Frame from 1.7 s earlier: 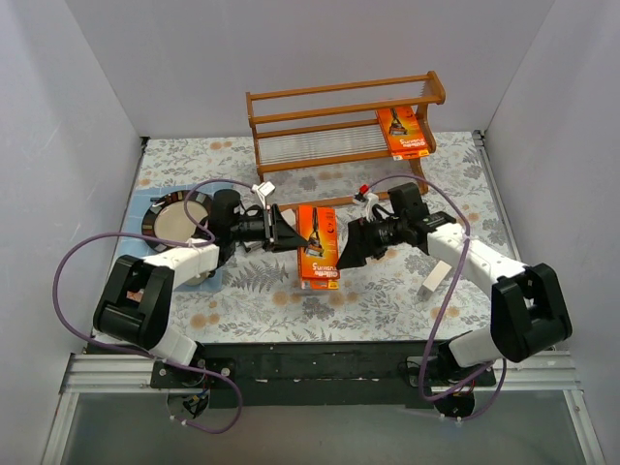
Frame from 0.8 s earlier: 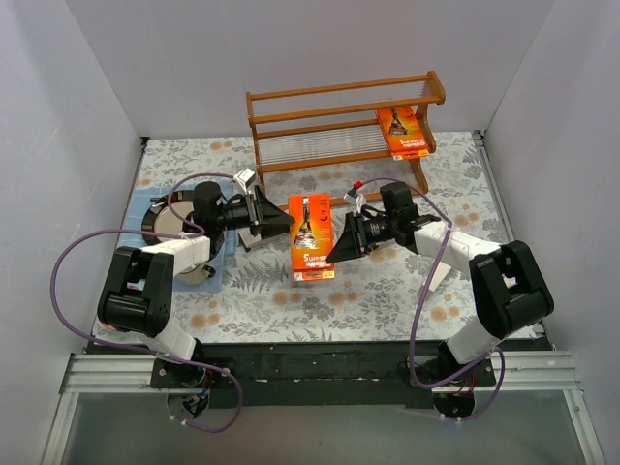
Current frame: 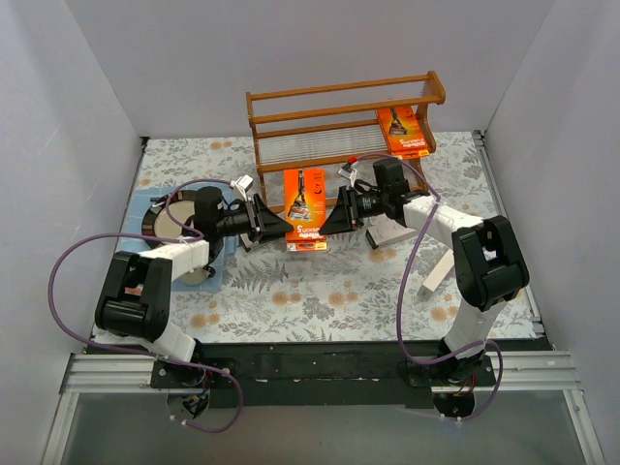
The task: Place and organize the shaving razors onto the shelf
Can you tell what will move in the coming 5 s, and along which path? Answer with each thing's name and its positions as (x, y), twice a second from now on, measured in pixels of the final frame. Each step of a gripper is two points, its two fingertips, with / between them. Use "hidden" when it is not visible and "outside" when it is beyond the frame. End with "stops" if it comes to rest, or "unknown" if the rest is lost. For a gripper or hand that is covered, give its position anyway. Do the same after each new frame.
orange razor box: (305, 209) (305, 196) (299, 174) (293, 155) (293, 158) (291, 157) (287, 154) (285, 152) stops
robot's left gripper: (291, 232)/(294, 228) (294, 225)/(296, 222) (289, 191)/(290, 187) (283, 178)/(284, 173) (283, 178)/(284, 172) (280, 178)/(282, 170) (277, 183)/(279, 173) (269, 189)/(272, 176) (273, 182)/(275, 172) (279, 178)/(280, 171) (278, 178)/(280, 171)
robot's right gripper: (318, 231)/(321, 232) (323, 224)/(329, 227) (347, 212)/(355, 216) (347, 217)/(355, 221) (329, 205)/(330, 205) (303, 197)/(303, 197) (289, 188)/(289, 188) (282, 185)/(282, 185) (283, 186)/(283, 186) (283, 187)/(283, 187) (280, 190)/(280, 190)

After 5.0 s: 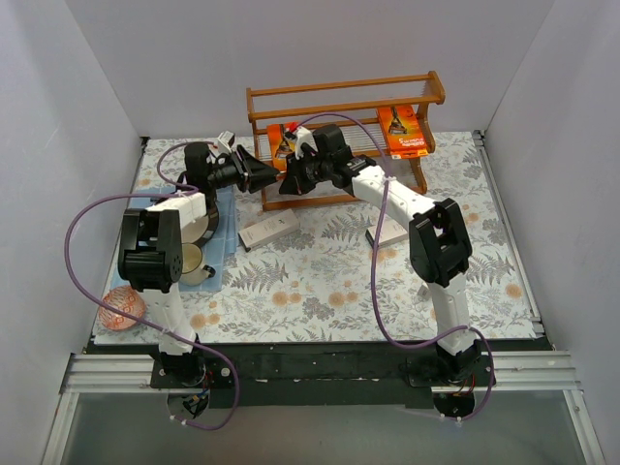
robot's left gripper: (278, 178)/(280, 172) (279, 173)/(280, 166) (277, 174)/(279, 167) (272, 171)/(273, 165) (269, 170)/(271, 164) (272, 170)/(273, 163) (270, 174)/(273, 161) (259, 178)/(261, 163) (279, 169)/(284, 165) (297, 173)/(302, 169) (288, 169)/(295, 165)
robot's right gripper: (280, 191)/(280, 191) (278, 192)/(278, 192) (279, 186)/(279, 186) (279, 178)/(279, 178) (279, 181)/(279, 181) (279, 180)/(279, 180) (279, 180)/(279, 180) (295, 192)/(299, 189) (386, 170)/(396, 166) (420, 176)/(431, 174) (421, 172)/(432, 170)

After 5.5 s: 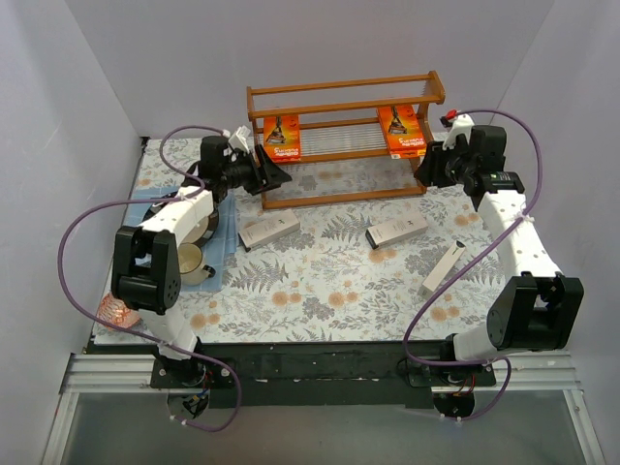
white razor box: (443, 268) (443, 268) (443, 268) (438, 264) (416, 259) (384, 259) (361, 262) (366, 260) (366, 259) (345, 244) (330, 242)
robot's left gripper: (281, 185)/(291, 178) (289, 235)/(304, 233) (293, 234)/(308, 242) (290, 240)/(306, 247) (289, 242)/(304, 249) (273, 241)/(291, 246) (302, 243)/(316, 256) (331, 257)/(340, 280) (341, 264)/(346, 272) (329, 264)/(334, 268) (310, 259)/(316, 260)
robot's right gripper: (415, 174)/(428, 172) (417, 238)/(431, 220) (443, 270)/(436, 243) (438, 284)/(426, 266) (405, 281)/(396, 275) (363, 286)/(343, 275) (366, 268)/(351, 236) (399, 235)/(420, 208) (400, 234)/(425, 214) (394, 237)/(416, 218) (398, 244)/(399, 216)

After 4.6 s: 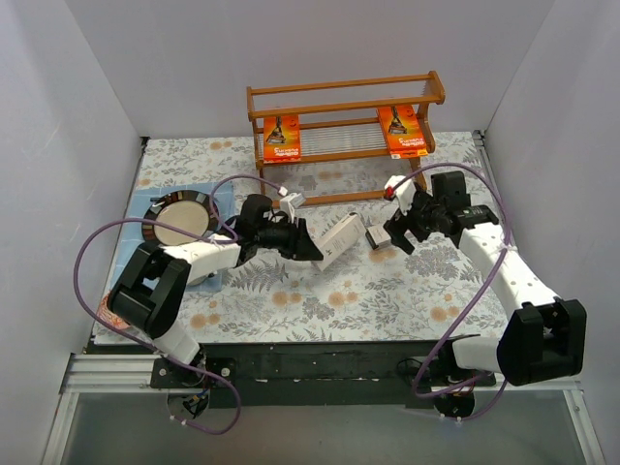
white razor box: (339, 240) (327, 242) (325, 240) (325, 239) (325, 239) (325, 239) (325, 239) (324, 239) (322, 244) stops
white razor box: (396, 230) (396, 230) (397, 230) (398, 230) (407, 212) (408, 203) (408, 201) (408, 201) (405, 198) (398, 189) (395, 180)
robot's left gripper: (319, 256)/(324, 257) (307, 257)/(313, 258) (302, 257)/(307, 258) (304, 253)/(310, 254) (305, 251)/(310, 252) (304, 253)/(310, 254) (305, 251)/(310, 252) (304, 251)/(310, 252) (302, 257)/(308, 258) stops
robot's right gripper: (393, 241)/(410, 215) (401, 242)/(400, 214) (408, 241)/(403, 215) (408, 244)/(411, 228) (406, 223)/(422, 218) (402, 209)/(421, 208) (407, 211)/(431, 208) (422, 230)/(422, 230) (420, 233)/(420, 233) (414, 216)/(414, 216) (400, 207)/(400, 207)

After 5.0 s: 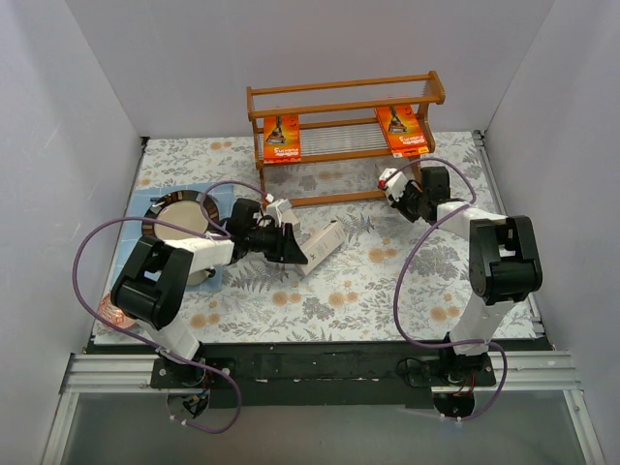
white razor box: (321, 247) (325, 238) (323, 241) (323, 242) (322, 242) (322, 239) (328, 227) (334, 219) (336, 211) (338, 215) (330, 238)
robot's left gripper: (302, 260)/(308, 260) (306, 249)/(312, 250) (304, 254)/(310, 255) (304, 254)/(310, 255) (304, 255)/(310, 255) (302, 251)/(308, 252) (312, 238)/(317, 235) (326, 235)/(330, 228) (332, 225)/(336, 218) (333, 233)/(343, 214) (326, 263)/(342, 242)
robot's right gripper: (400, 207)/(400, 207) (399, 208)/(399, 208) (390, 206)/(390, 206) (392, 197)/(392, 197) (399, 193)/(399, 193) (411, 201)/(411, 201) (397, 220)/(404, 214) (407, 234)/(414, 228) (408, 238)/(414, 233) (402, 242)/(415, 230) (382, 246)/(400, 232)

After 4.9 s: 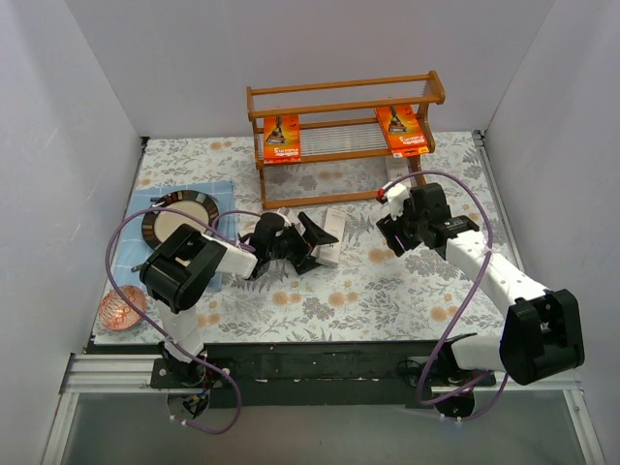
white razor box: (330, 237) (328, 240) (327, 240) (327, 240) (328, 238) (335, 218) (343, 193) (341, 185) (341, 183) (343, 182) (346, 182)
robot's left gripper: (324, 262)/(338, 240) (307, 266)/(332, 258) (252, 234)/(280, 226) (202, 213)/(224, 197) (198, 222)/(218, 203) (194, 220)/(212, 199) stops
robot's right gripper: (388, 245)/(405, 231) (347, 246)/(373, 234) (307, 257)/(334, 248) (317, 256)/(343, 250) (323, 261)/(342, 257) (328, 239)/(348, 234) (344, 212)/(363, 209) (337, 210)/(355, 205) (338, 204)/(356, 200) (342, 203)/(360, 199) (336, 199)/(364, 193)

